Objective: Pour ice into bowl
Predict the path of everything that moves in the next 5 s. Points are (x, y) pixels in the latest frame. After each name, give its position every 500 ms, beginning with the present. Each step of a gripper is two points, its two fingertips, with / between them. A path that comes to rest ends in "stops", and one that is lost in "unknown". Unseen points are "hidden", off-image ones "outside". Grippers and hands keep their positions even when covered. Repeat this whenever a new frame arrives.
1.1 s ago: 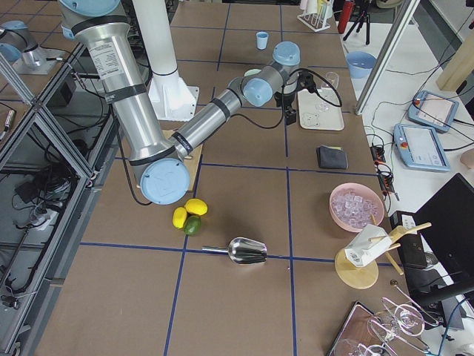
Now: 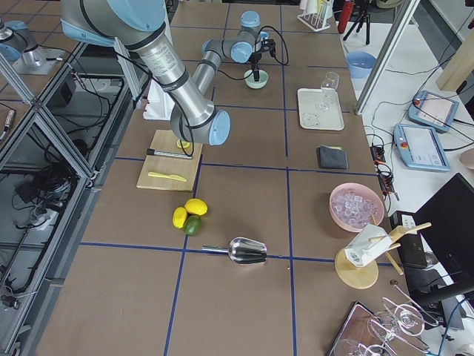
light green bowl: (256, 79) (256, 79) (258, 77) (265, 72) (271, 66) (281, 74) (294, 101) (274, 151) (259, 189) stops
robot's right gripper: (254, 68)/(257, 82) (257, 75)/(259, 86) (255, 83)/(256, 90) (255, 86)/(255, 87) (263, 77)/(263, 77) (286, 76)/(287, 77) (299, 112)/(299, 113) (280, 169)/(280, 170) (263, 203)/(263, 204) (264, 206)/(264, 207) (272, 208)/(277, 226)

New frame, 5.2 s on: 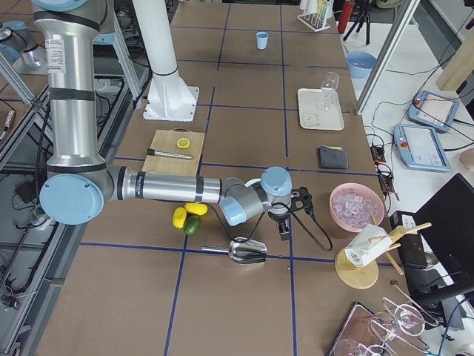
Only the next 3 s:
robot's right gripper: (277, 213)/(283, 234) (273, 221)/(275, 247) (258, 231)/(258, 257) (247, 231)/(245, 257) (248, 228)/(246, 254) stops

